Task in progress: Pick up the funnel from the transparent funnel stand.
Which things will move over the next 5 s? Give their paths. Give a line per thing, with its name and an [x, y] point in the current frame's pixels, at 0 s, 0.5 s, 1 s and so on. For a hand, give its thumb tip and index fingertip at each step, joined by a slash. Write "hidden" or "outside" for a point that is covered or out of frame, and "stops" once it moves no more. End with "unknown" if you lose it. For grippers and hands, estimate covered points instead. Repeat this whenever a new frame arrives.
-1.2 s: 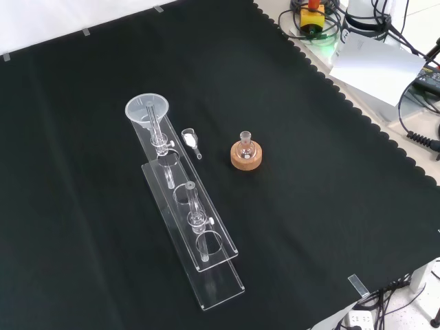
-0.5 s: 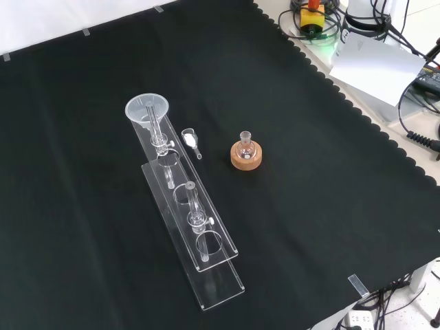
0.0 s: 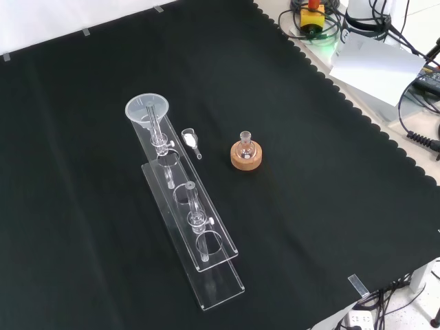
translucent plastic funnel: [147, 112] [147, 112] [147, 112] [147, 112] [147, 112] [147, 112] [147, 112] [147, 112] [147, 112] [147, 107] [147, 95]
white five-fingered robot hand: outside outside [177, 7]/[130, 1] [178, 43]/[121, 35] [172, 82]/[104, 78] [177, 108]/[106, 110] [183, 113]/[113, 118] [186, 114]/[117, 121] [183, 114]/[117, 124] [181, 109]/[118, 120] [179, 98]/[116, 105]

